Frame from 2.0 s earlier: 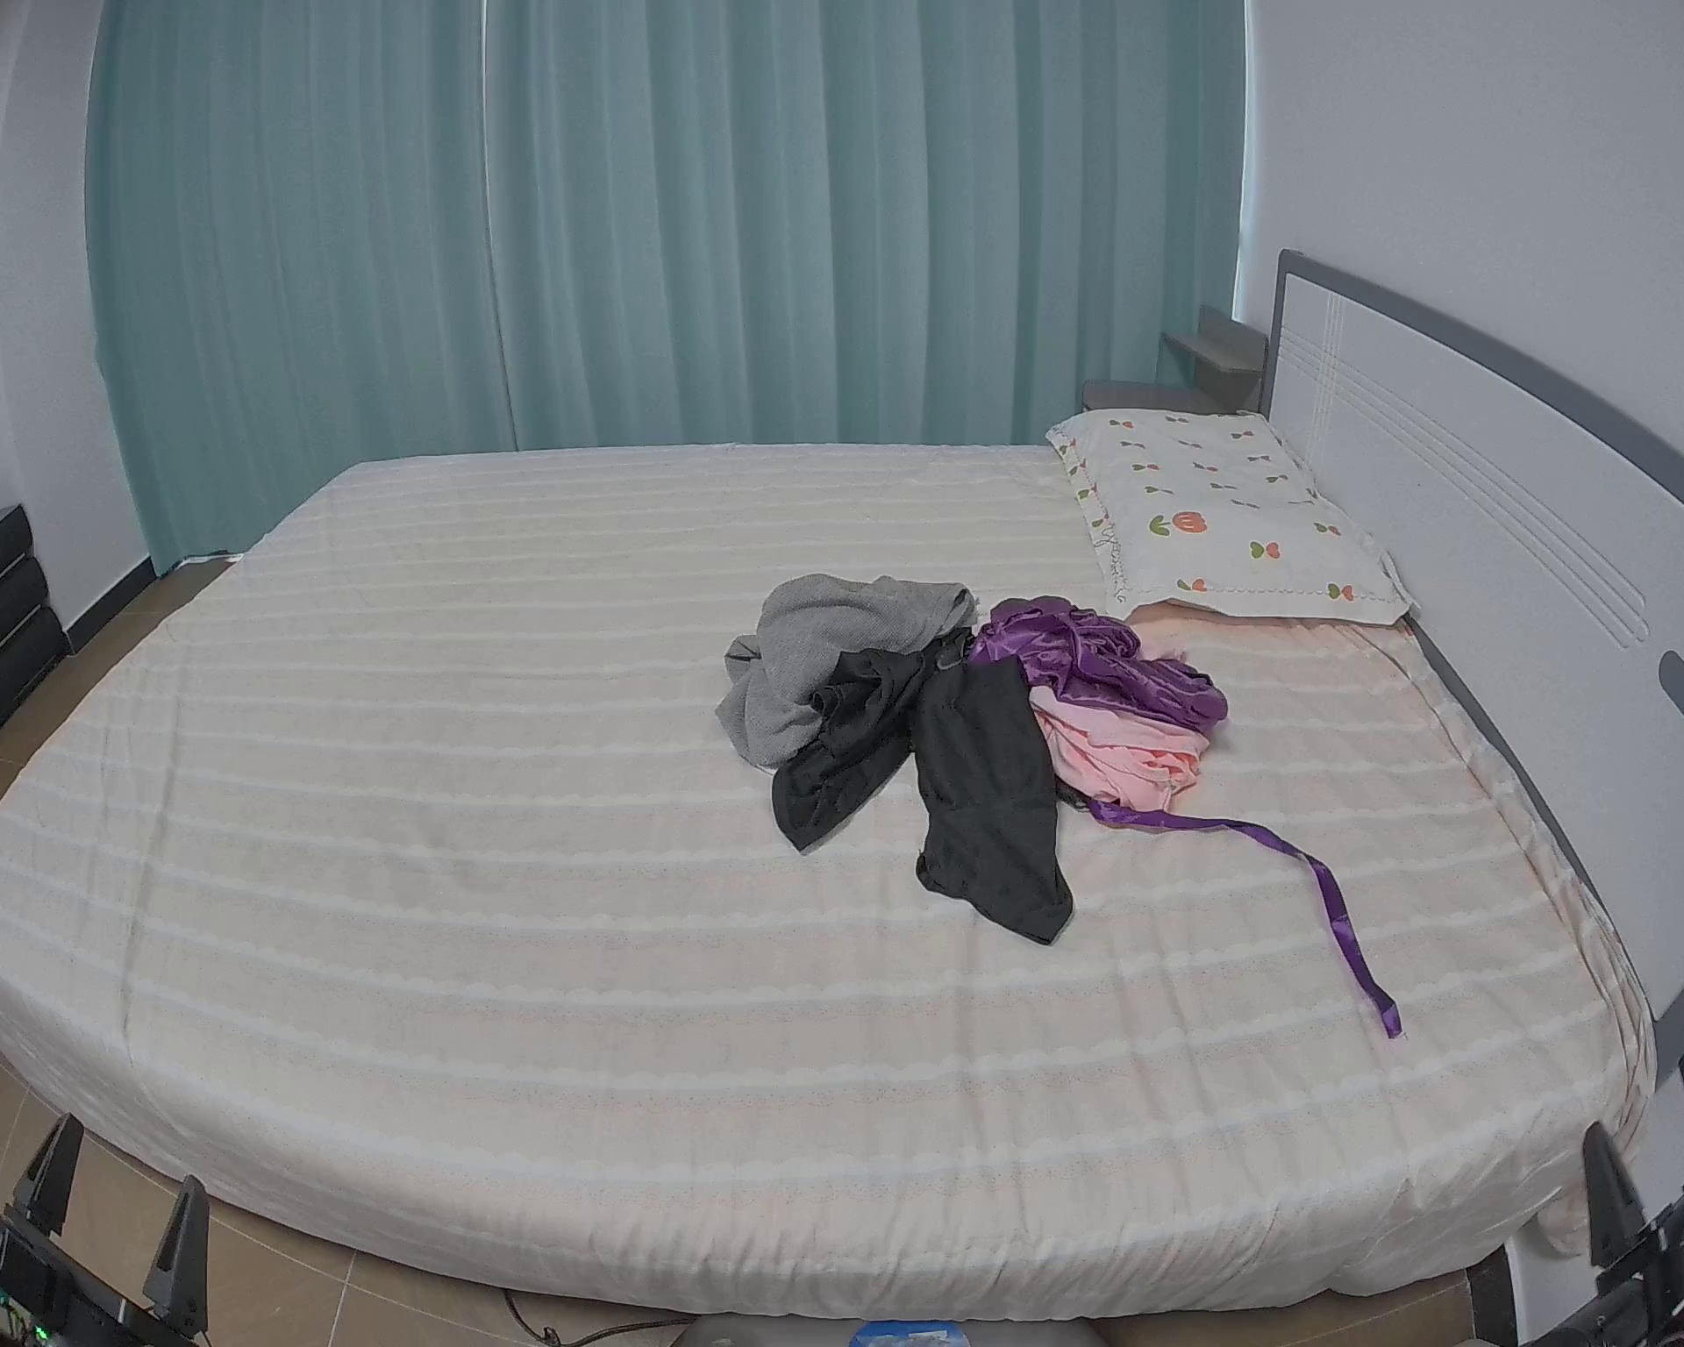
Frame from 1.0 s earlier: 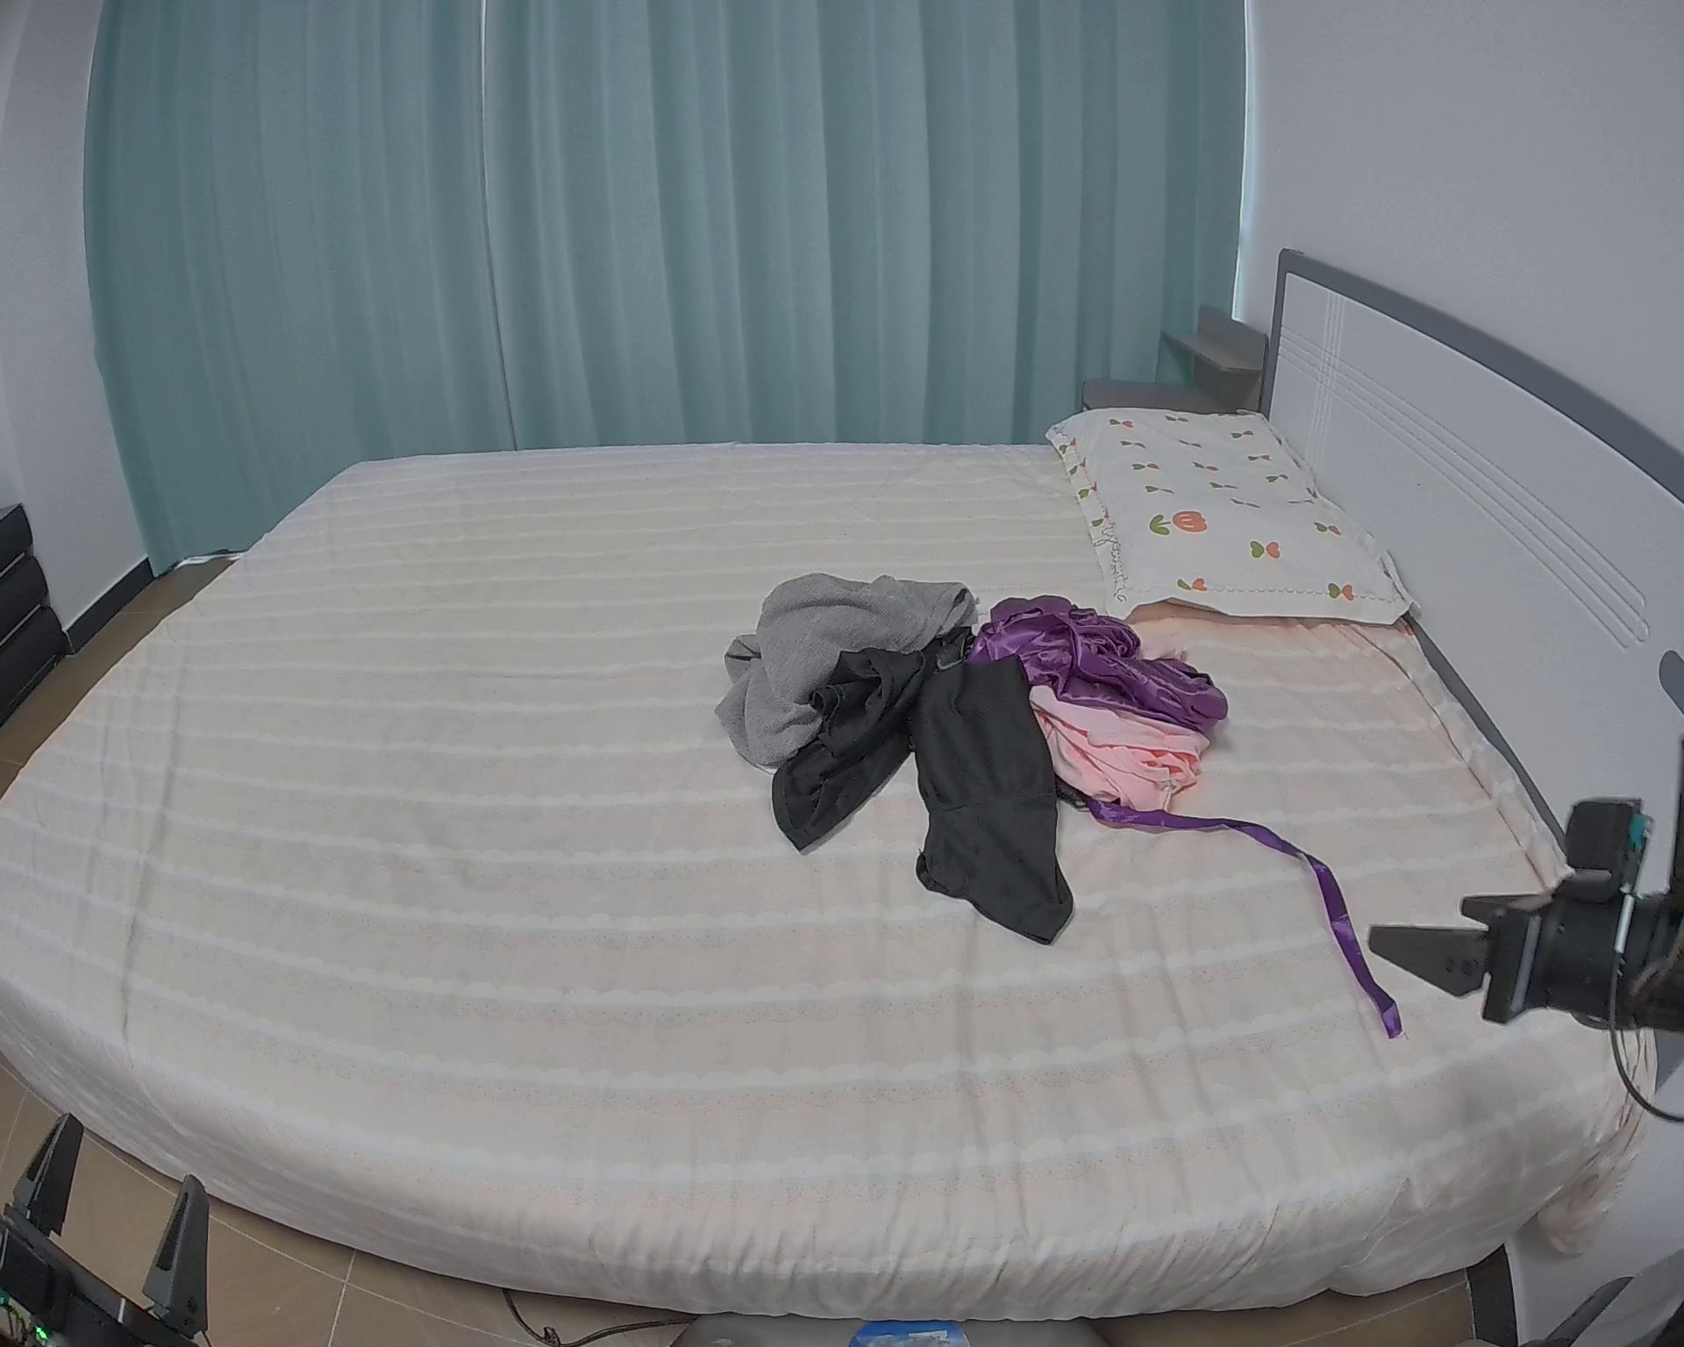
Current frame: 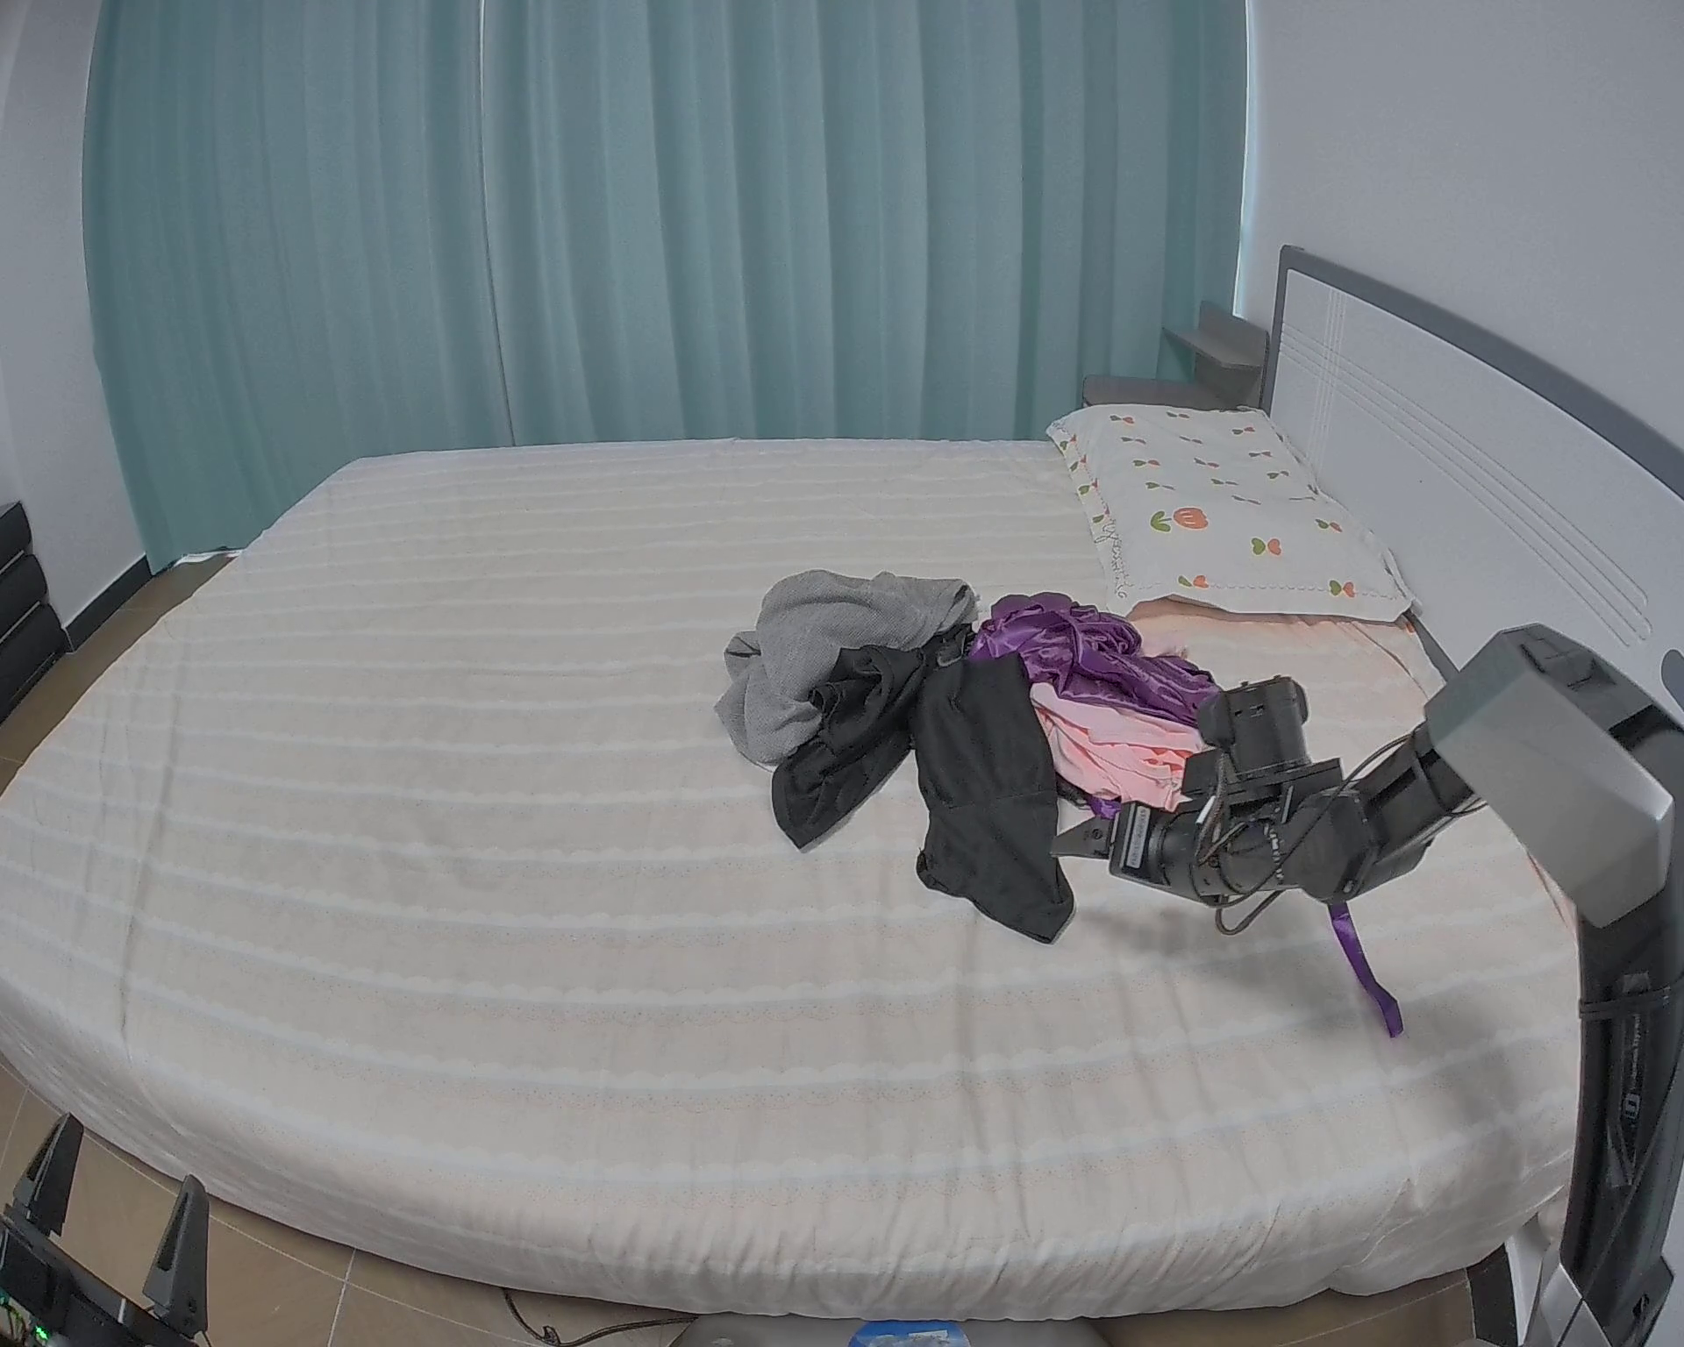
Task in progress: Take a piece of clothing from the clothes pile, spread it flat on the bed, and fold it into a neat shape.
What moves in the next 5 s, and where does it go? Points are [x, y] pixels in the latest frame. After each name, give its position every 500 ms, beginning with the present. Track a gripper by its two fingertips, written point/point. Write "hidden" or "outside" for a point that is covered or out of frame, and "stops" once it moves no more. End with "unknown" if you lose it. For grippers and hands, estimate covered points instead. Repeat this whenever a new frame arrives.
black T-shirt: [942, 768] [942, 768] [942, 768] [945, 770] [949, 773] [971, 790] [1030, 831] [1046, 839] stops
robot's left gripper: [80, 1122]/[196, 1182] [80, 1122]/[196, 1182] [80, 1122]/[196, 1182] [80, 1122]/[196, 1182] [80, 1122]/[196, 1182] [80, 1122]/[196, 1182] [80, 1122]/[197, 1183] [85, 1121]/[207, 1192] [64, 1105]/[175, 1167] [15, 1025]/[112, 1087] [162, 1008]/[283, 1081]
robot's right gripper: [1059, 850]/[1151, 879] [994, 874]/[1083, 906] [986, 889]/[1049, 910] [1024, 905]/[1030, 908] [1056, 884]/[1061, 887] [1121, 771]/[1127, 775] [1228, 664]/[1231, 669] stops

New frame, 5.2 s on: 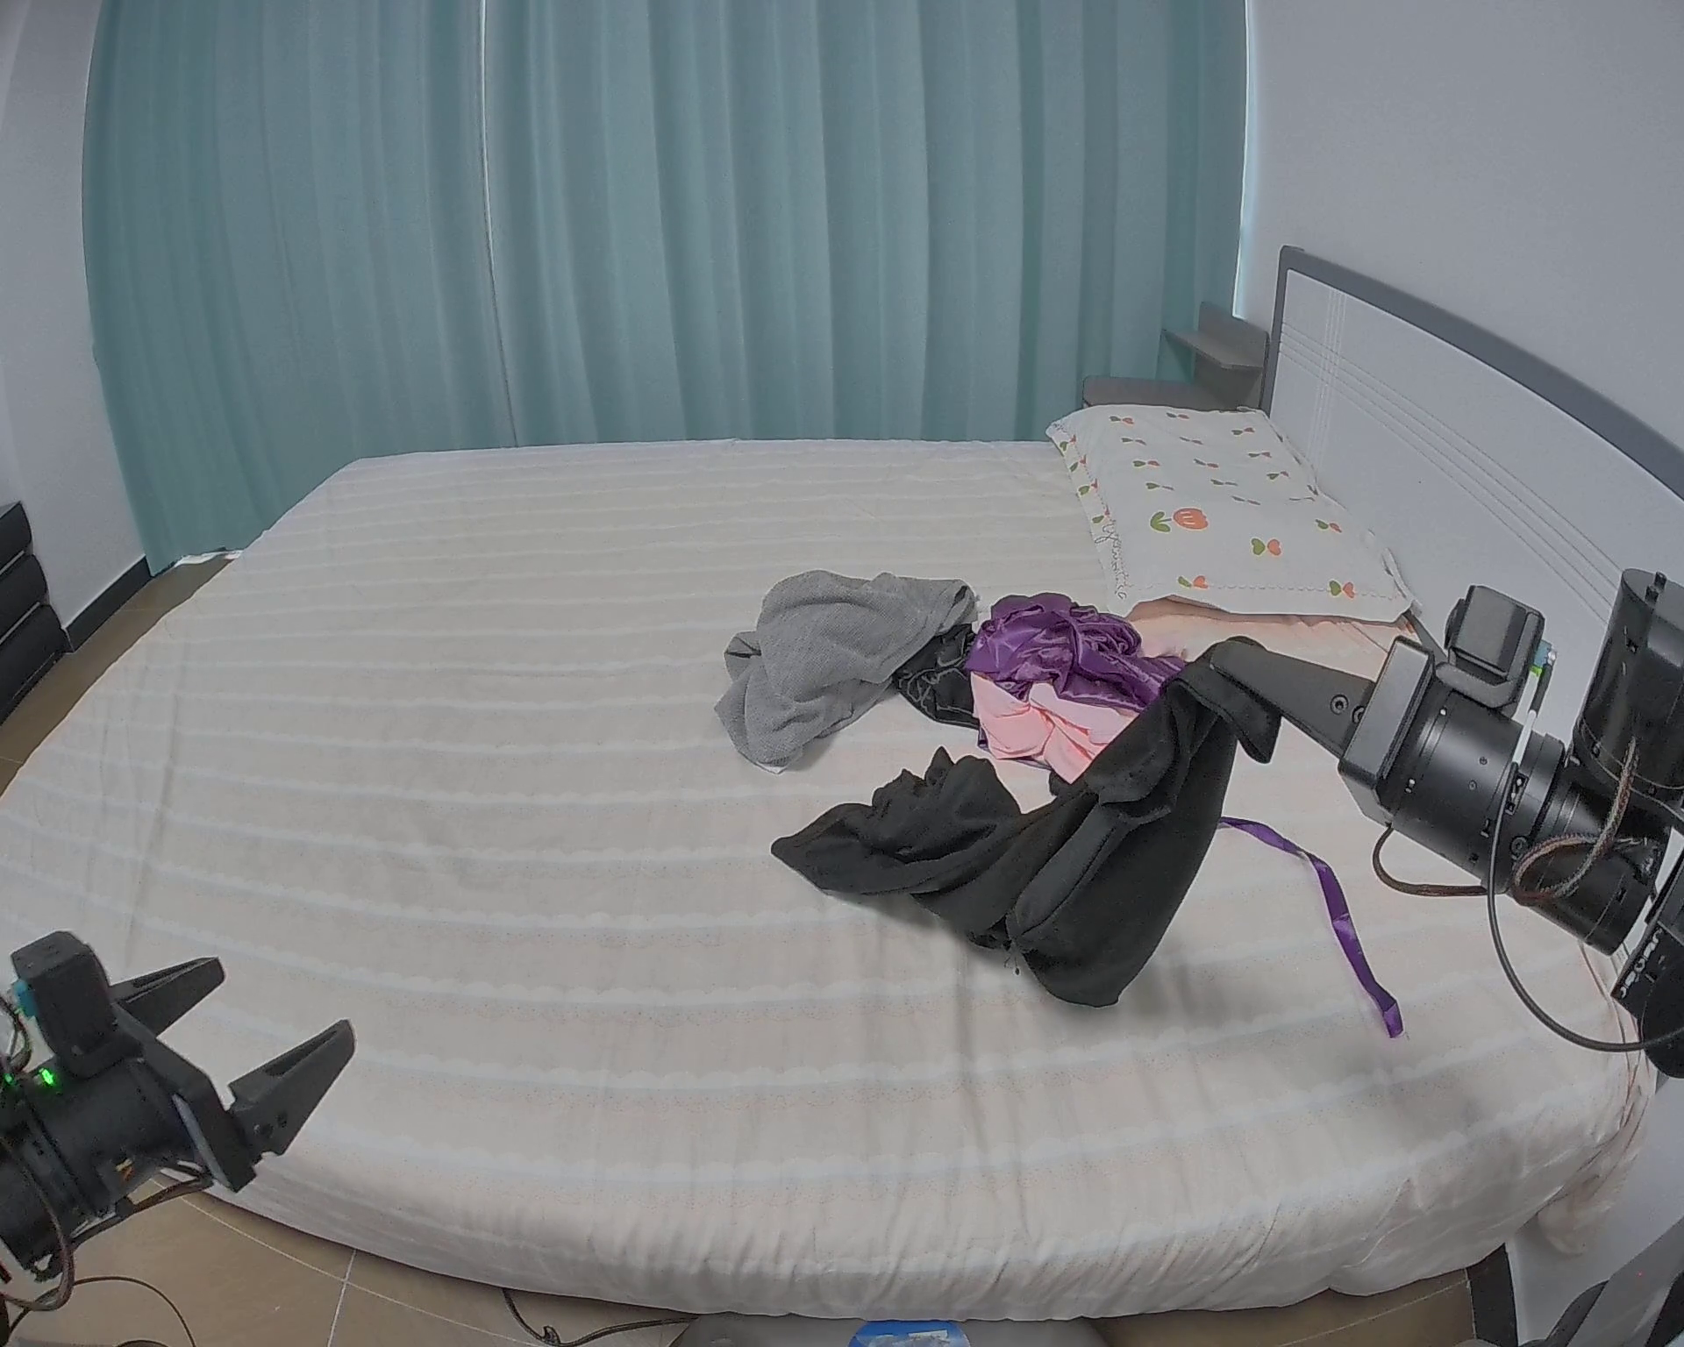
black T-shirt: [1042, 845] [1039, 847] [1039, 839] [1052, 800] [1058, 797] [1059, 798] [1061, 796] [1050, 779] [1029, 752] [969, 834] [935, 928]
robot's left gripper: [217, 973]/[343, 1035] [406, 947]/[537, 980] [619, 939]/[748, 954] [769, 891]/[893, 898] [780, 888]/[893, 892] [767, 877]/[875, 881] [802, 869]/[808, 869] [737, 821]/[743, 820] [646, 627]/[653, 623] [611, 711]/[618, 707] [655, 887]/[662, 884]
robot's right gripper: [1222, 659]/[1225, 663] [1216, 661]/[1220, 665] [1215, 640]/[1219, 644] [1206, 536]/[1211, 541] [1204, 512]/[1208, 518] [1204, 515]/[1208, 520] [1221, 519]/[1225, 524] [1228, 558]/[1232, 562] [1224, 389]/[1229, 395] [1166, 611]/[1171, 616] [1137, 760]/[1141, 765]

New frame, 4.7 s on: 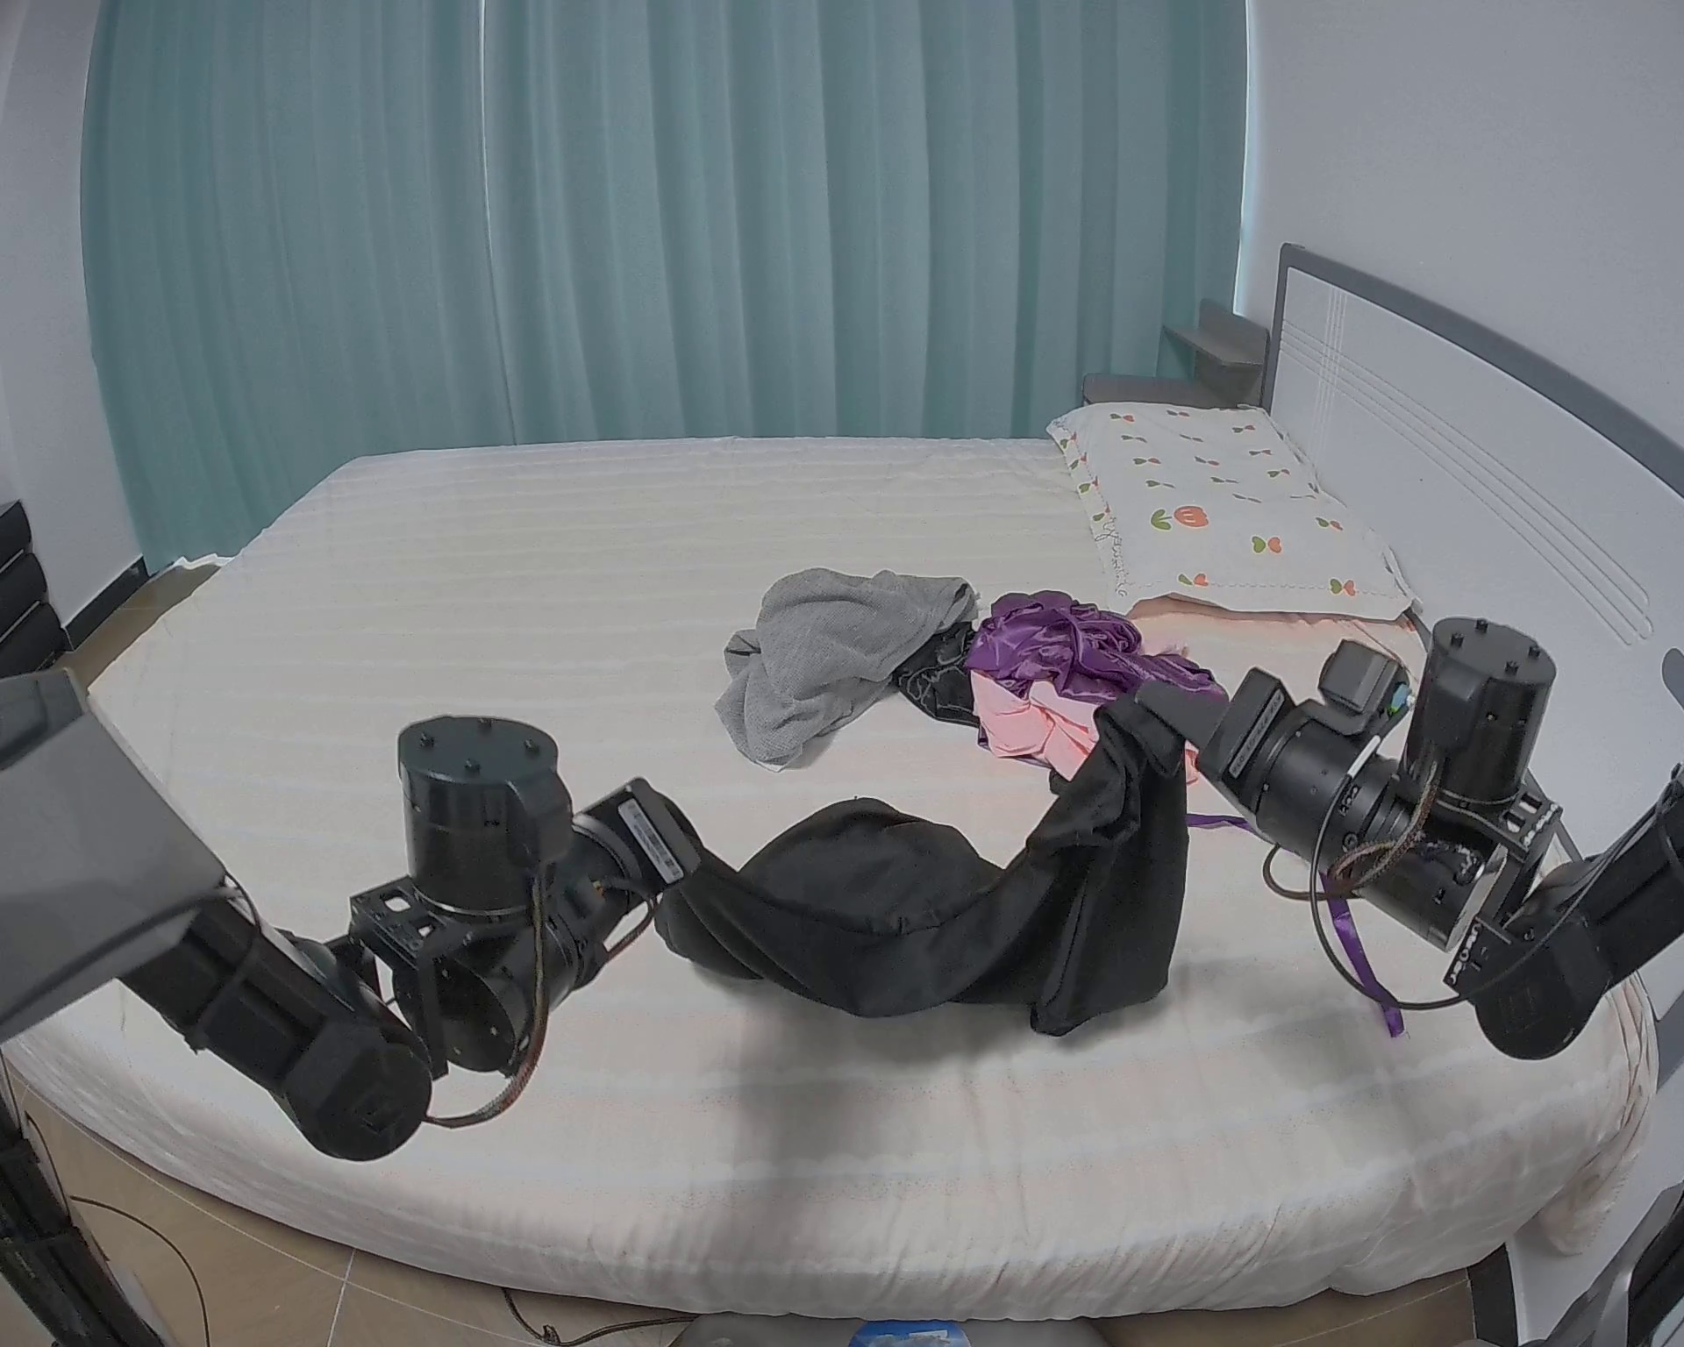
black T-shirt: [947, 908] [926, 942] [918, 931] [912, 913] [915, 903] [949, 906] [992, 914] [1016, 930] [1029, 937] [1021, 940] [1017, 963]
robot's left gripper: [643, 812]/[650, 808] [655, 910]/[661, 906] [651, 934]/[658, 931] [653, 937]/[660, 934] [655, 924]/[661, 920] [662, 930]/[669, 926] [663, 930]/[669, 926] [662, 932]/[668, 928] [657, 926]/[664, 922] [648, 937]/[655, 933] [618, 951]/[624, 947]
robot's right gripper: [1147, 700]/[1152, 704] [1131, 793]/[1136, 798] [1124, 814]/[1129, 818] [1130, 813]/[1135, 818] [1130, 808]/[1135, 812] [1131, 807]/[1135, 811] [1135, 803]/[1139, 807] [1138, 802]/[1142, 806] [1137, 788]/[1141, 793] [1115, 786]/[1119, 790] [1162, 827]/[1167, 831]

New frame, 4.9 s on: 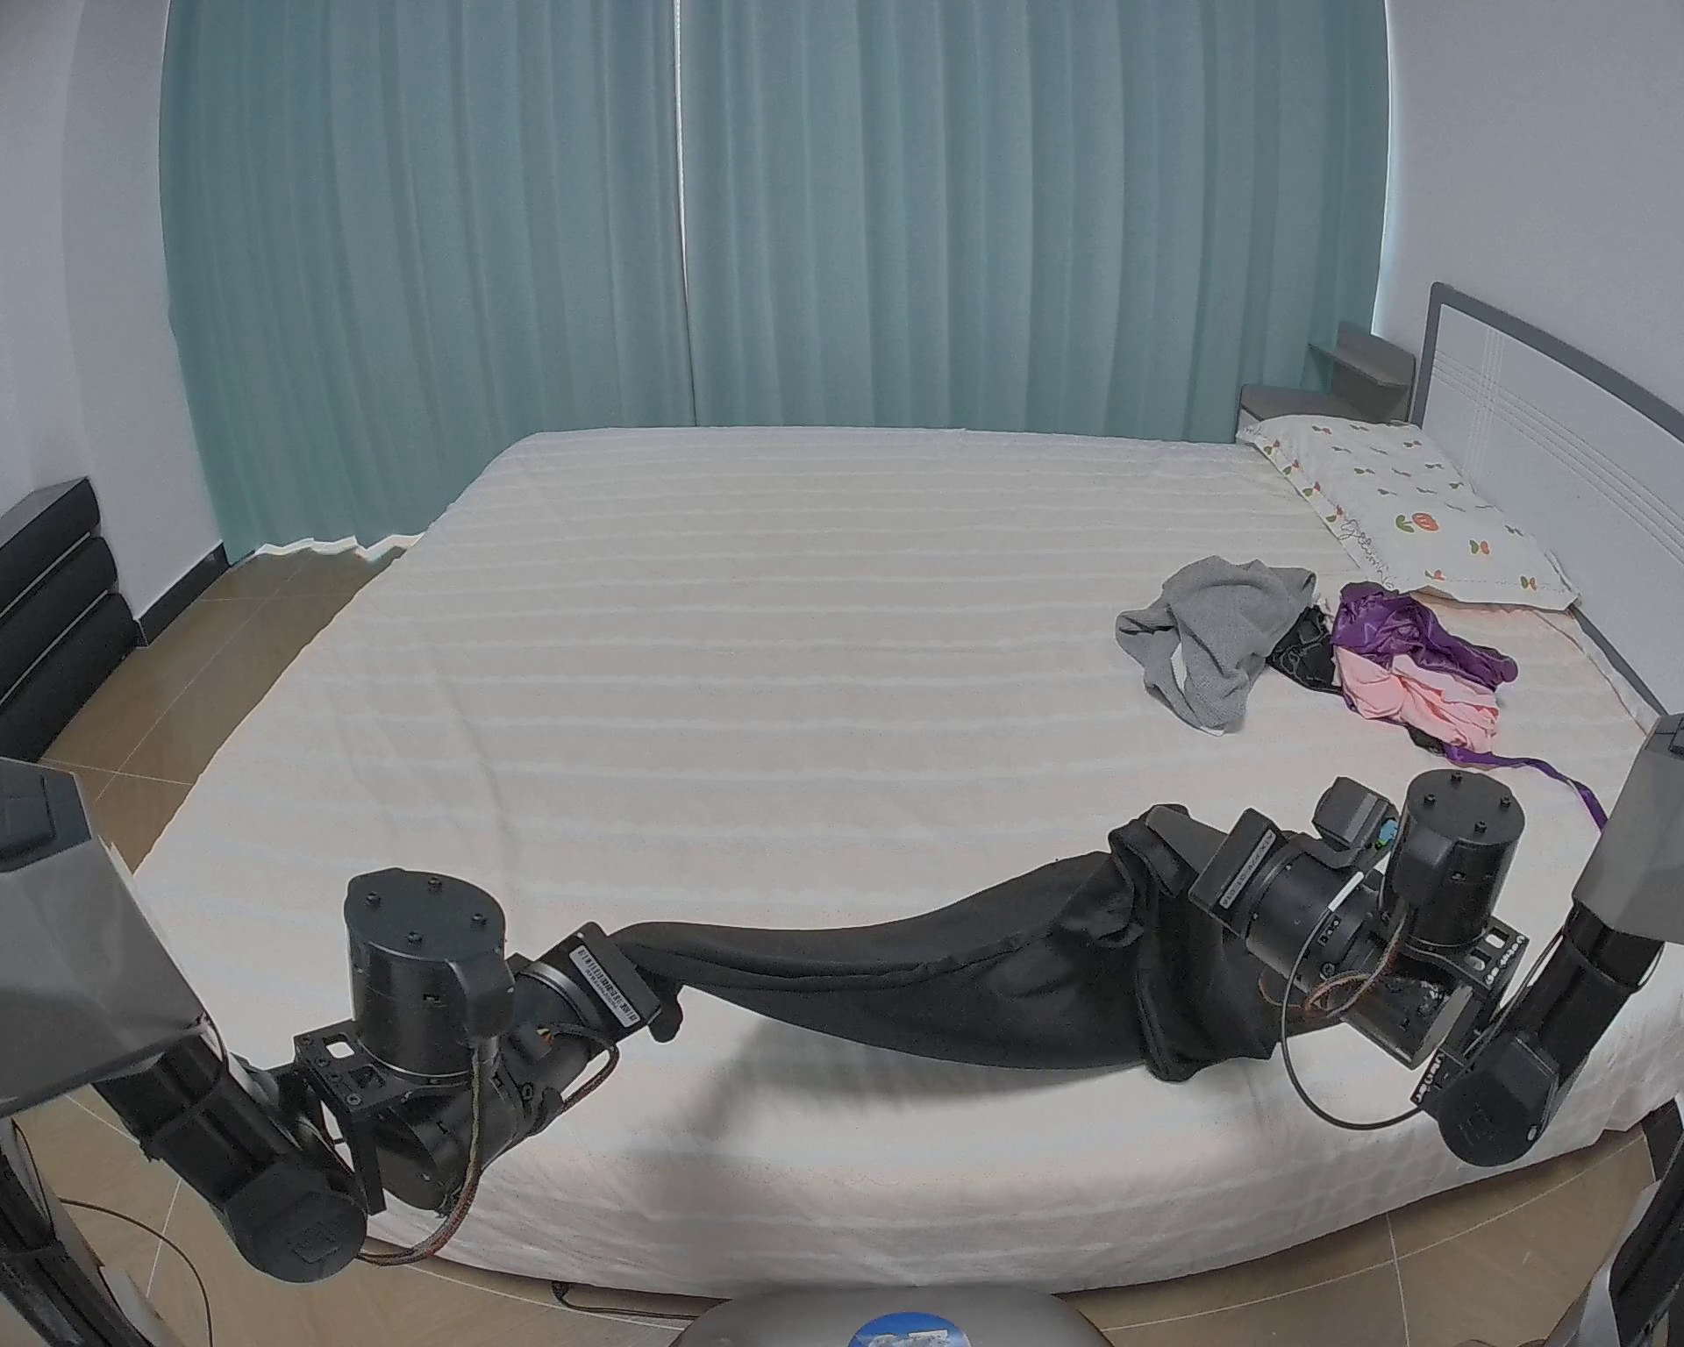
black T-shirt: [1024, 966] [989, 955] [974, 852] [957, 814] [938, 820] [919, 911] [910, 987] [905, 1005] stops
robot's left gripper: [625, 949]/[630, 945] [574, 949]/[580, 944] [494, 864]/[500, 859] [448, 601]/[454, 595] [535, 601]/[541, 596] [595, 676]/[601, 671] [636, 786]/[641, 782] [598, 858]/[663, 778] [577, 835]/[632, 749] [590, 916]/[655, 831] [518, 854]/[577, 756]
robot's right gripper: [1154, 820]/[1159, 824] [1225, 826]/[1229, 830] [1408, 646]/[1410, 652] [1471, 386]/[1473, 394] [1327, 435]/[1331, 441] [1242, 551]/[1247, 556] [1187, 703]/[1191, 707] [1145, 730]/[1212, 783] [1190, 699]/[1247, 764] [1183, 729]/[1242, 793] [1168, 745]/[1230, 807]

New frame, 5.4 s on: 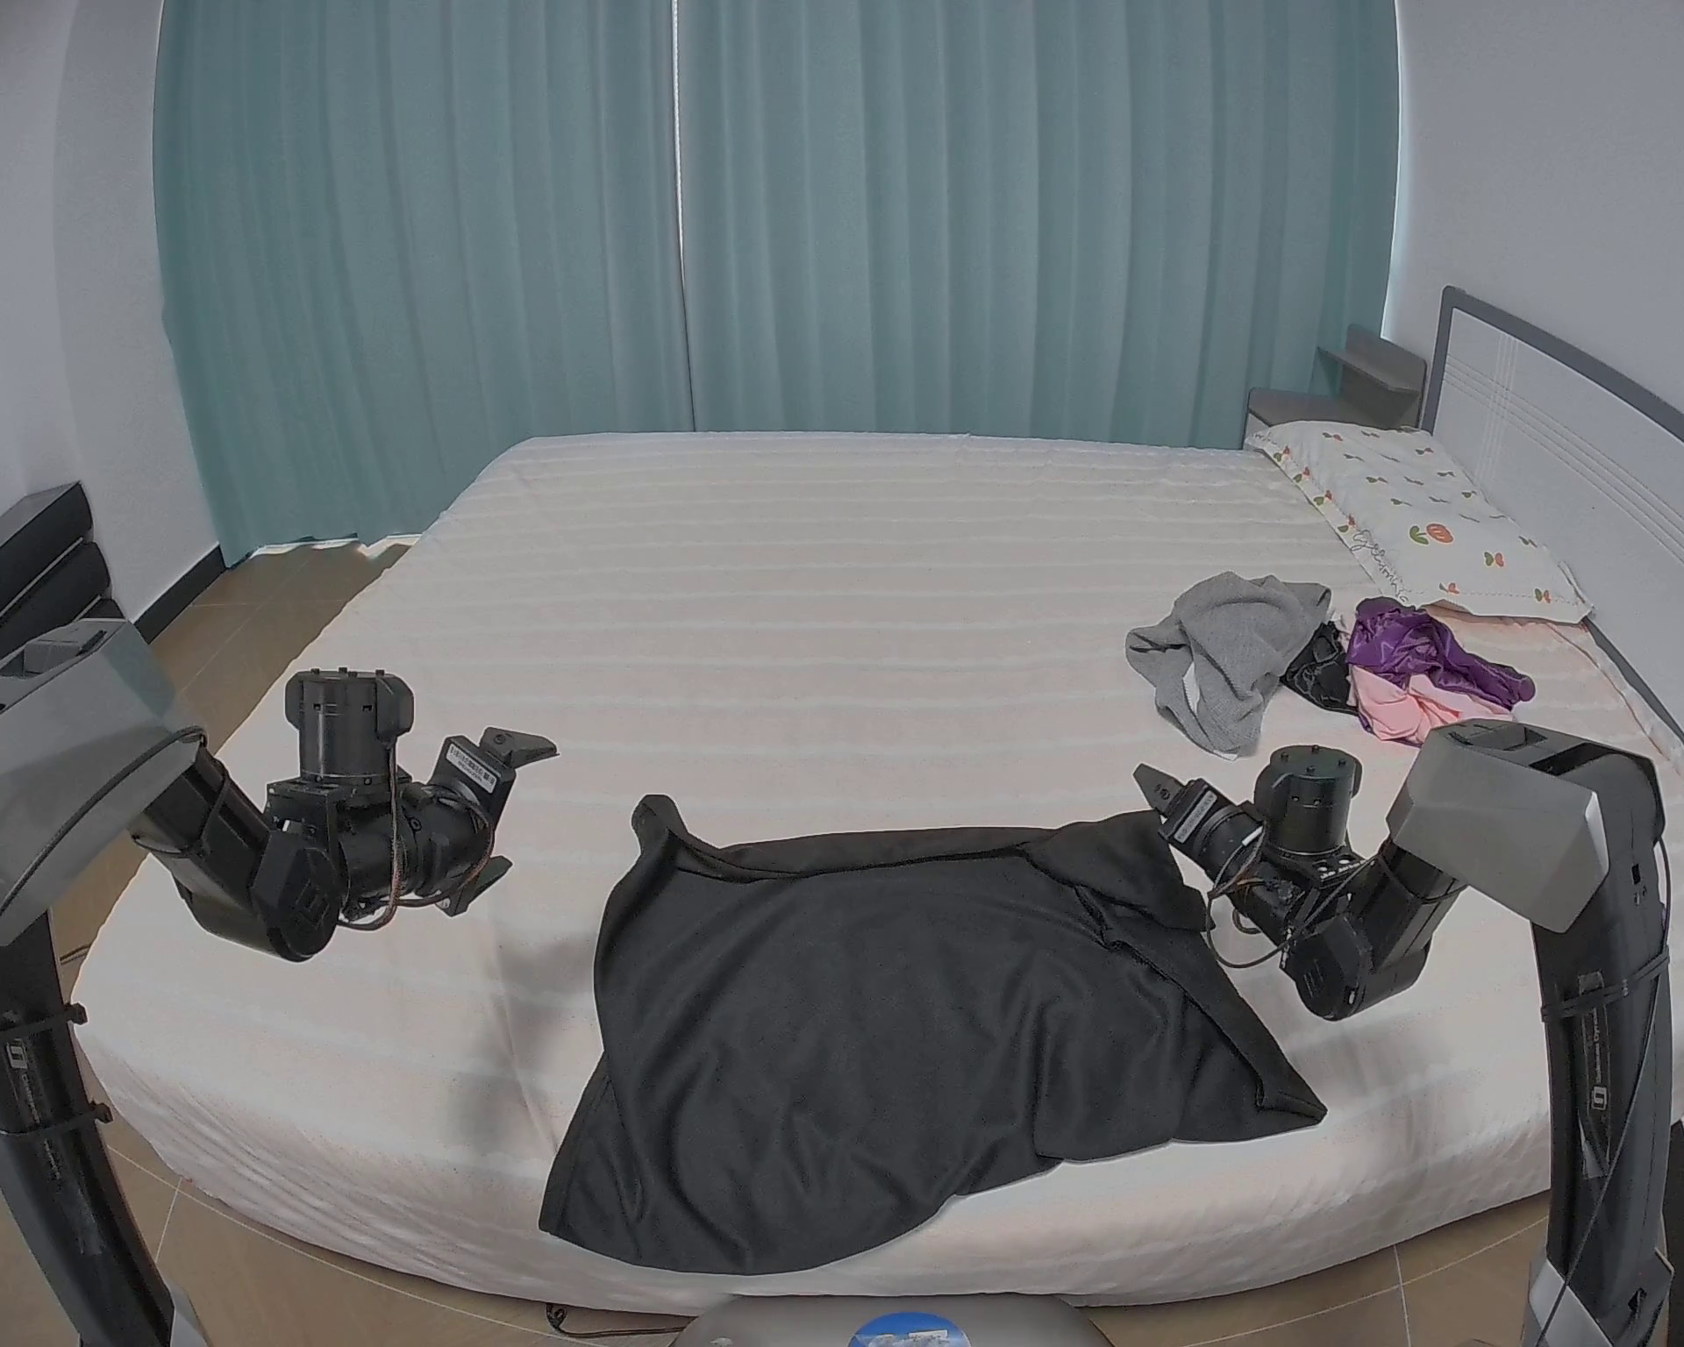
robot's left gripper: [506, 862]/[549, 753] [507, 892]/[551, 784] [515, 902]/[560, 795] [516, 905]/[562, 799] [516, 904]/[562, 799] [519, 907]/[564, 802] [520, 910]/[565, 805] [522, 915]/[567, 810] [524, 924]/[570, 820] stops
robot's right gripper: [1143, 775]/[1214, 829] [1101, 848]/[1190, 873] [1088, 883]/[1183, 892] [1116, 896]/[1147, 893] [1160, 794]/[1166, 794] [1149, 715]/[1180, 719] [1113, 775]/[1202, 786] [1130, 807]/[1224, 817] [1084, 877]/[1183, 873] [1078, 898]/[1176, 888] [1143, 885]/[1149, 884]

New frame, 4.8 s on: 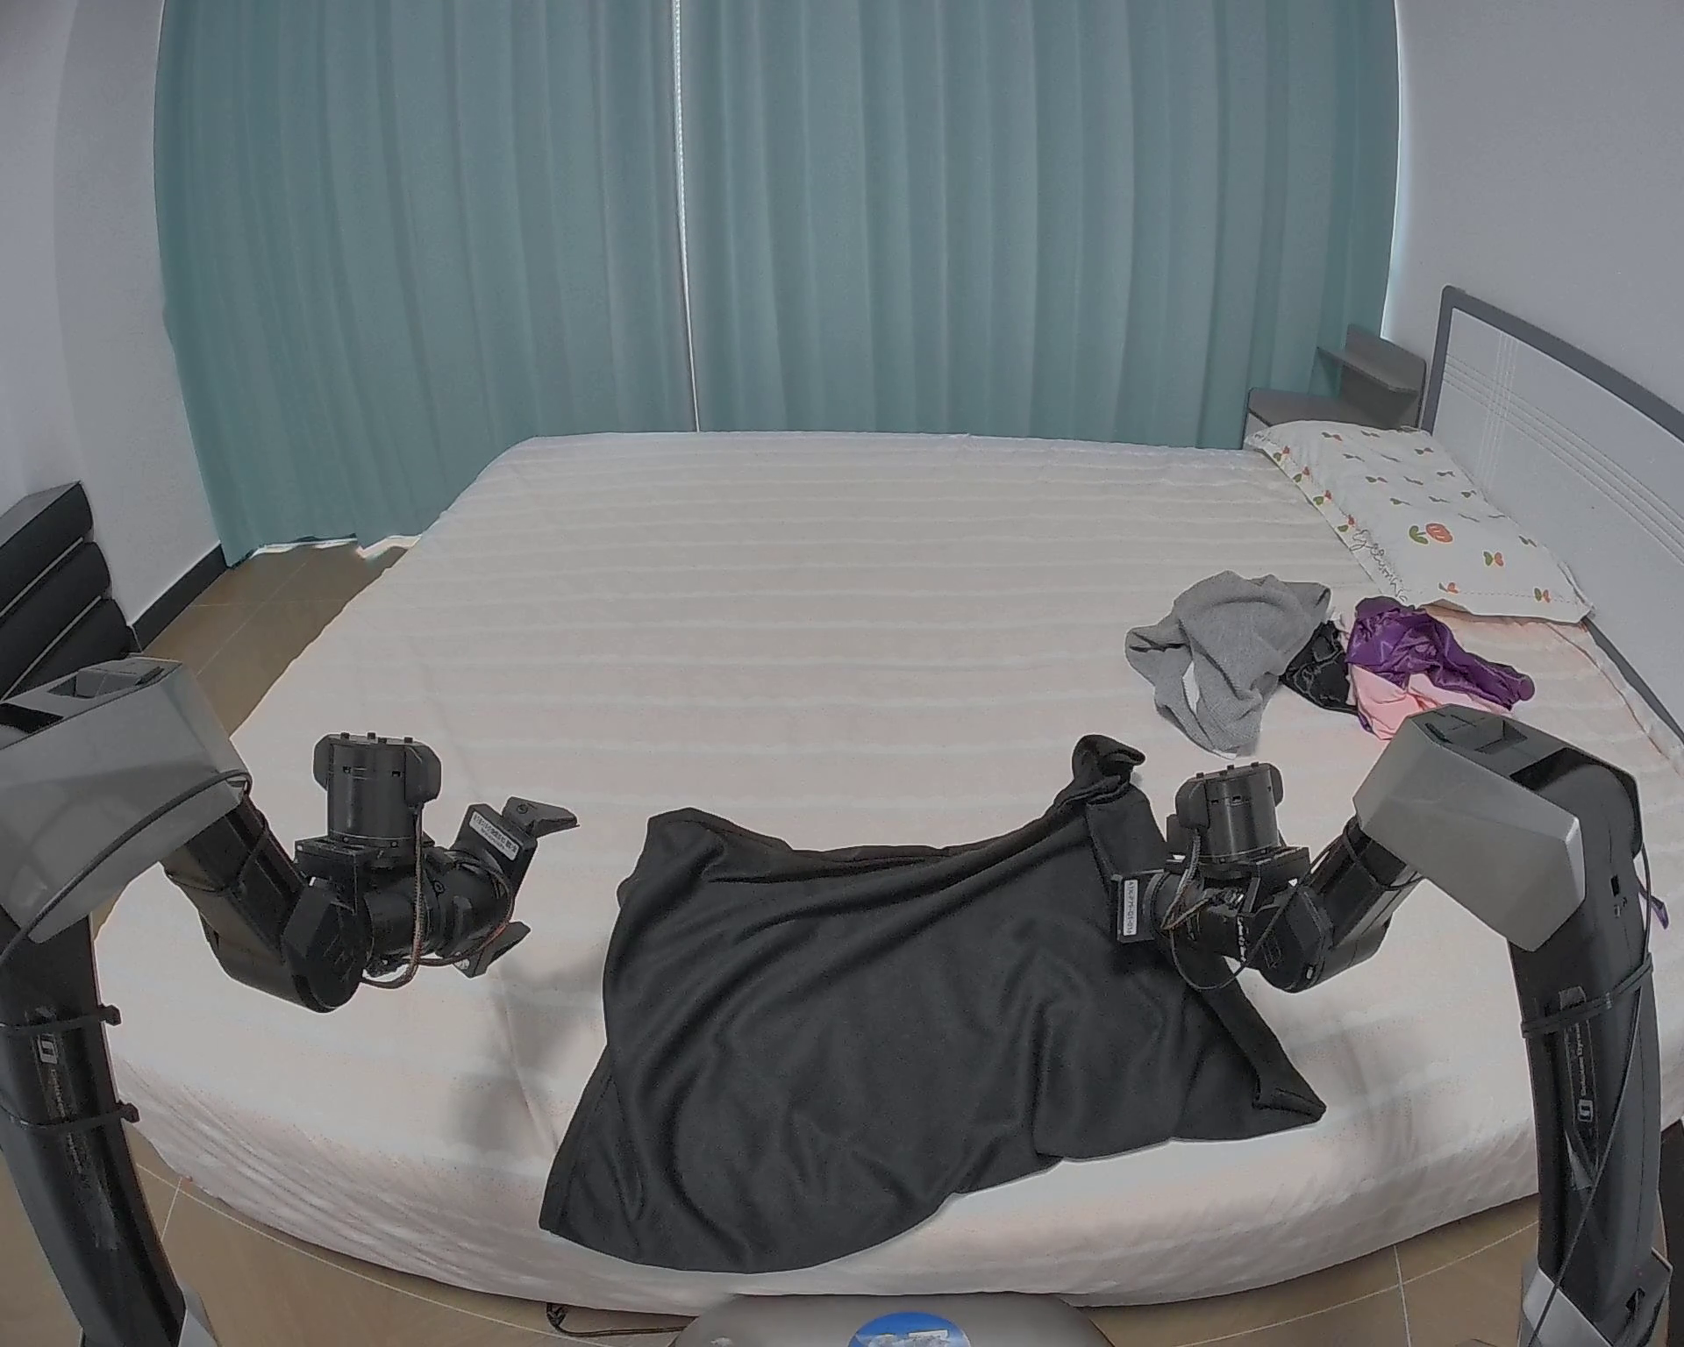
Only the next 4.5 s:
black T-shirt: [908, 1008] [926, 997] [936, 988] [937, 987] [937, 987] [936, 974] [914, 956] [865, 957] [839, 971] [839, 1010]
robot's left gripper: [525, 927]/[571, 824] [525, 927]/[571, 824] [526, 928]/[572, 825] [526, 929]/[572, 827] [541, 944]/[589, 842] [548, 947]/[598, 845] [556, 949]/[603, 844] [557, 947]/[604, 843] [545, 938]/[587, 831] [549, 908]/[590, 802]
robot's right gripper: [1118, 894]/[1147, 892] [1208, 842]/[1213, 842] [1282, 829]/[1291, 831] [1239, 801]/[1316, 844] [1235, 821]/[1296, 891] [1244, 865]/[1302, 929] [1242, 880]/[1303, 940] stops

